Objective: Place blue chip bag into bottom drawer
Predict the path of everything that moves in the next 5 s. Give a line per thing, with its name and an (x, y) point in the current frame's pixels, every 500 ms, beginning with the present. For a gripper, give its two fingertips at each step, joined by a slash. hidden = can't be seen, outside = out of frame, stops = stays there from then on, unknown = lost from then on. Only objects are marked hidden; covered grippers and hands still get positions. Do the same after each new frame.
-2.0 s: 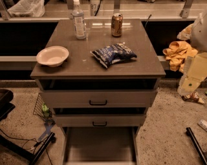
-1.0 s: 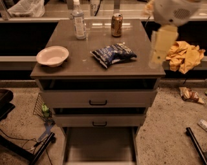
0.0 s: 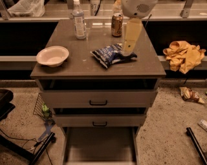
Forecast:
blue chip bag: (114, 55) (114, 55) (114, 55) (113, 54) (112, 51) (112, 50) (112, 50) (115, 49) (123, 45) (132, 44) (143, 52)
robot gripper: (126, 54)/(114, 10) (117, 55)/(108, 19) (115, 58)/(109, 28) (115, 57)/(110, 39) (113, 51)/(111, 44) (112, 50)/(111, 44) (112, 50)/(110, 44) (115, 48)/(113, 43) (123, 42)/(122, 38) (132, 40)/(131, 36) (143, 47)/(145, 41)

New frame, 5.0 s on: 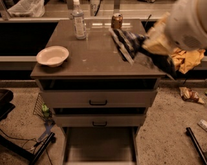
blue chip bag: (143, 52) (167, 91) (166, 100) (162, 102) (155, 113) (148, 124) (143, 132) (142, 138) (140, 138) (128, 140) (117, 144)
robot gripper: (143, 47)/(145, 41) (169, 87)/(171, 80) (168, 96)/(171, 90) (164, 99)/(167, 92) (158, 111)/(161, 105) (152, 124)/(154, 118) (148, 133)/(149, 128) (146, 138)/(147, 133) (145, 139)/(146, 133) (133, 141)/(134, 136) (122, 144)/(122, 139)

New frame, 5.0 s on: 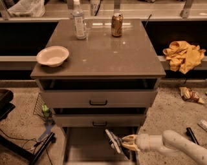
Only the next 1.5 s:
blue chip bag: (117, 144) (113, 144) (111, 148) (111, 152)
robot gripper: (122, 144)/(122, 139) (117, 144)/(117, 139) (114, 145)/(115, 139) (113, 147)/(114, 138)

